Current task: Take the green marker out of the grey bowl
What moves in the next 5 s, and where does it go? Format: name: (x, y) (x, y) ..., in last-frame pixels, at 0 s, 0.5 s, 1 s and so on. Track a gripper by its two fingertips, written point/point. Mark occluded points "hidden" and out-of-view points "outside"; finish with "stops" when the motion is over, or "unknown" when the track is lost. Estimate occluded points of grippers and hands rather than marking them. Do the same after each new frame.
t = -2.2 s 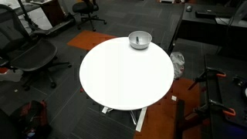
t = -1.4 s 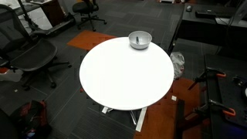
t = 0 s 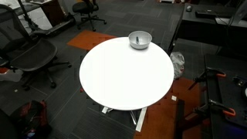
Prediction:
gripper: outside/(194, 3) outside/(176, 2) (177, 3)/(159, 7) (167, 11)/(150, 13) (161, 20)/(146, 22) (159, 25)/(144, 26) (158, 25)/(144, 27) (157, 28)/(144, 29) (153, 29)/(140, 29) (149, 31)/(136, 31) (147, 35)/(135, 36)

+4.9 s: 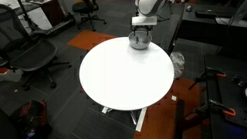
green marker: (138, 41) (138, 41) (138, 41) (138, 41) (139, 38) (141, 28) (145, 19) (146, 17) (145, 26) (144, 41) (141, 52)
gripper: (147, 35)/(135, 35) (146, 38)/(134, 39) (142, 41)/(135, 41) (140, 41)/(138, 42) (141, 36)/(138, 36) (142, 25)/(140, 25) (145, 18)/(142, 18) (146, 16)/(143, 16) (143, 23)/(140, 23) (141, 37)/(138, 38) (140, 49)/(137, 50)

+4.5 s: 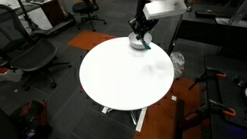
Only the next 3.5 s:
green marker: (144, 42) (140, 52) (137, 62) (136, 66) (135, 68) (134, 68) (132, 69) (131, 69)
gripper: (141, 38)/(138, 39) (140, 50)/(137, 51) (135, 58)/(132, 59) (134, 63)/(131, 64) (134, 63)/(130, 65) (137, 57)/(126, 61) (138, 47)/(125, 52) (141, 40)/(128, 44)

